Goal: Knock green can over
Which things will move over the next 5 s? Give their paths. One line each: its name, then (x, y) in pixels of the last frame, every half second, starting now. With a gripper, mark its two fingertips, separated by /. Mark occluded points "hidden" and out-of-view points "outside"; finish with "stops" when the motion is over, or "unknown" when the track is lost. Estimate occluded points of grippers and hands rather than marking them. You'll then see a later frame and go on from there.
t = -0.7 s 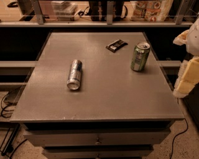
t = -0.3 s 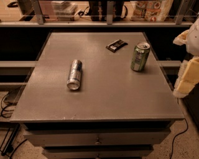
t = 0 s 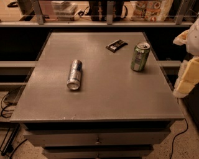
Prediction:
green can: (140, 57) (140, 57) (140, 57) (140, 57) (140, 57) (140, 57) (140, 57) (140, 57) (139, 56) (136, 56) (129, 55)
white gripper with yellow padded fingers: (178, 94)/(175, 42) (173, 90)/(176, 40) (168, 84)/(178, 39) (163, 74)/(177, 36) (160, 70)/(176, 35) (152, 69)/(168, 37) (142, 67)/(159, 39) (134, 64)/(147, 43) (130, 60)/(140, 45) (127, 57)/(134, 46) (121, 59)/(127, 47)

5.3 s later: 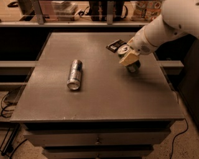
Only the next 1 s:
green can: (129, 59) (131, 60) (135, 62)
white gripper with yellow padded fingers: (121, 63)/(125, 50) (122, 66)/(126, 54) (123, 71)/(127, 57)

